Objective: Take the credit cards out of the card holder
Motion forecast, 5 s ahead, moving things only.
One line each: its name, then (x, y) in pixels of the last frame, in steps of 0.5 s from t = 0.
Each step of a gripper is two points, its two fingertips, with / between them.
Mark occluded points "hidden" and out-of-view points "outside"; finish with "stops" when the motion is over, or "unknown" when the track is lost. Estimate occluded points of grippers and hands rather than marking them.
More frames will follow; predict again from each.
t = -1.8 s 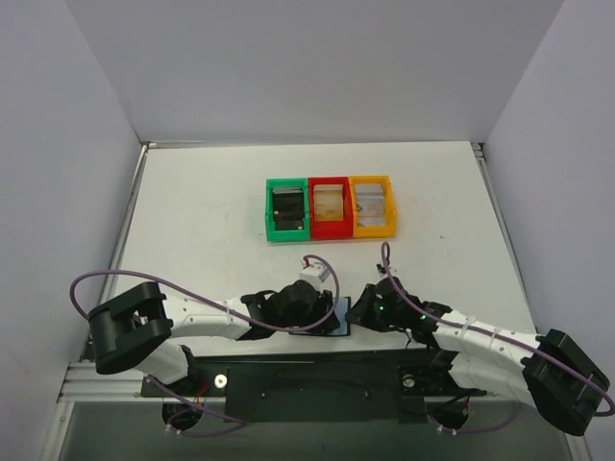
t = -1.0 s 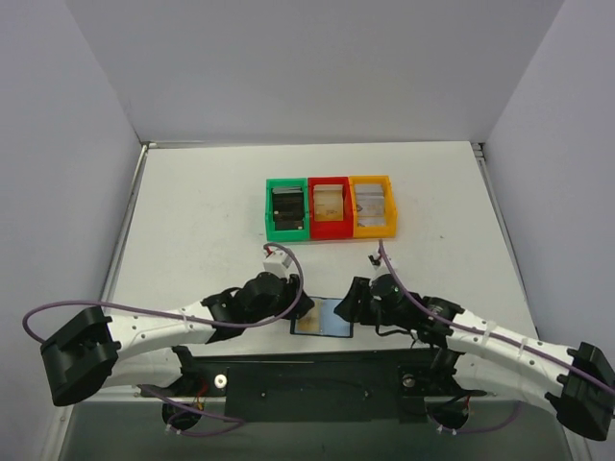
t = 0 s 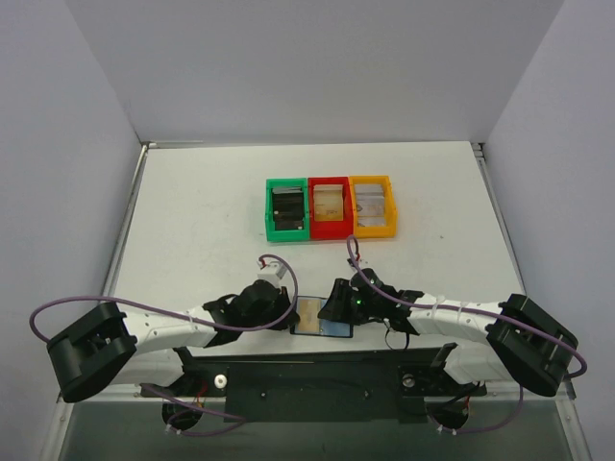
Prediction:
black card holder with blue sleeves: (322, 317) (322, 317) (322, 317) (325, 316) (329, 316) (329, 316) (331, 316) stops
gold credit card: (307, 316) (307, 316) (307, 316) (311, 315) (315, 315) (315, 315) (318, 314) stops

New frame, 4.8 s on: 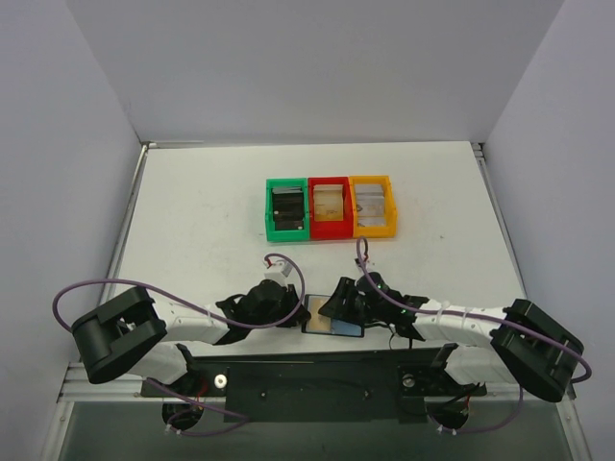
robot's left gripper: (306, 314)/(309, 314) (307, 314)/(310, 314) (311, 313)/(313, 313) (314, 313)/(315, 313) (315, 312)/(316, 312) stops
robot's right gripper: (320, 311)/(331, 314) (320, 312)/(331, 315) (323, 312)/(334, 315) (326, 312)/(336, 315) (327, 310)/(337, 313) (328, 309)/(337, 312) stops

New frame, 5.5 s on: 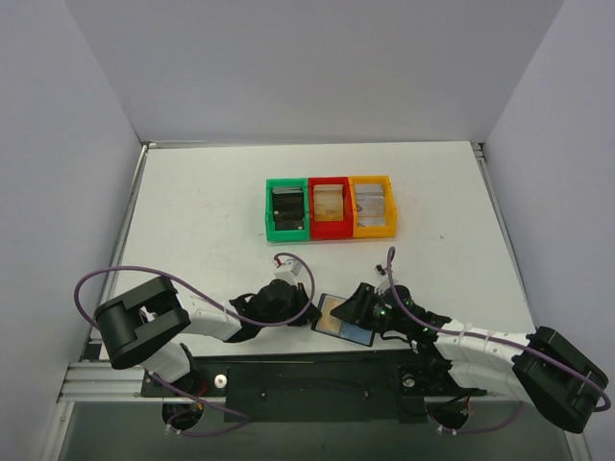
black card holder with blue sleeves: (345, 320) (345, 321) (345, 321) (345, 321) (345, 320) (345, 317) (345, 312) (344, 303) (341, 299) (341, 304) (343, 315)
robot's right gripper: (332, 311)/(340, 314) (333, 312)/(342, 315) (334, 312)/(343, 316) (335, 314)/(344, 317) (334, 313)/(343, 316) (333, 310)/(342, 314) (333, 308)/(342, 311) (331, 298)/(339, 302) (323, 298)/(330, 301) (322, 307)/(329, 309) (320, 316)/(329, 319)

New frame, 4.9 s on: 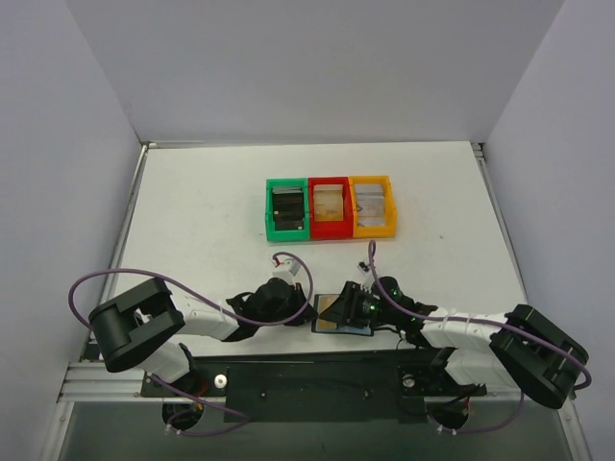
gold credit card: (328, 313) (328, 313) (328, 313) (329, 314) (333, 314) (335, 314) (335, 314) (335, 314) (336, 314) (342, 315) (346, 312)
robot's left gripper: (316, 314)/(316, 314) (316, 314)/(316, 314) (311, 315)/(314, 315) (313, 314)/(313, 314) (313, 313)/(313, 313) (313, 313)/(313, 313) (313, 313)/(313, 313) (313, 313)/(313, 313) (313, 313)/(313, 313) (311, 313)/(311, 313) (301, 312)/(309, 312)
robot's right gripper: (320, 316)/(330, 318) (317, 315)/(326, 318) (317, 316)/(326, 319) (320, 317)/(328, 320) (325, 317)/(334, 320) (332, 318)/(338, 319) (336, 317)/(340, 318) (338, 317)/(341, 317) (341, 317)/(343, 318) (347, 320)/(349, 320) (352, 316)/(355, 316)

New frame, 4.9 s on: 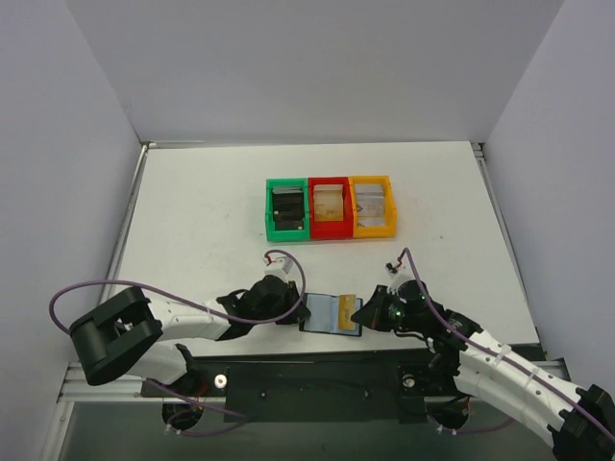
gold credit card: (347, 312) (341, 308) (336, 303) (331, 321) (330, 328) (330, 328) (331, 325) stops
robot's left gripper: (304, 312)/(309, 312) (293, 299)/(310, 299) (278, 261)/(293, 267) (305, 280)/(306, 294) (320, 309)/(318, 322) (323, 317)/(323, 320) stops
robot's right gripper: (352, 317)/(354, 317) (357, 305)/(360, 305) (347, 298)/(349, 296) (343, 328)/(344, 326) (339, 328)/(340, 326) (338, 329)/(339, 327) (337, 325)/(341, 318) (329, 310)/(332, 306) stops

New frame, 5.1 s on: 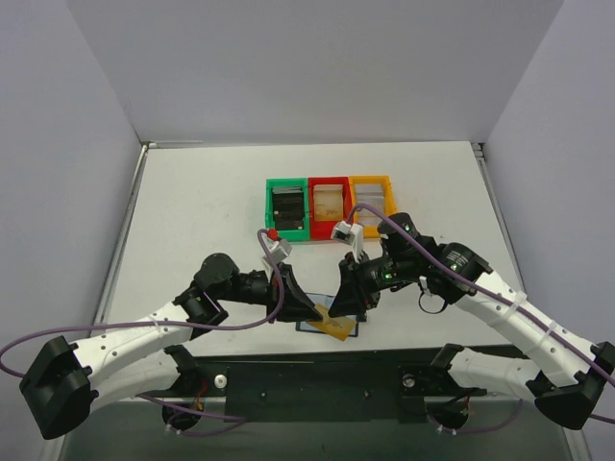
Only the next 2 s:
gold credit card: (332, 322) (333, 315) (336, 284) (328, 233) (332, 217)
robot's left gripper: (323, 315)/(323, 315) (323, 311)/(322, 319) (281, 261)/(290, 276) (269, 262)/(282, 273) (272, 267)/(284, 275)
robot's right gripper: (329, 313)/(332, 308) (330, 313)/(331, 311) (337, 268)/(339, 267) (328, 228)/(330, 226) (329, 211)/(329, 208)

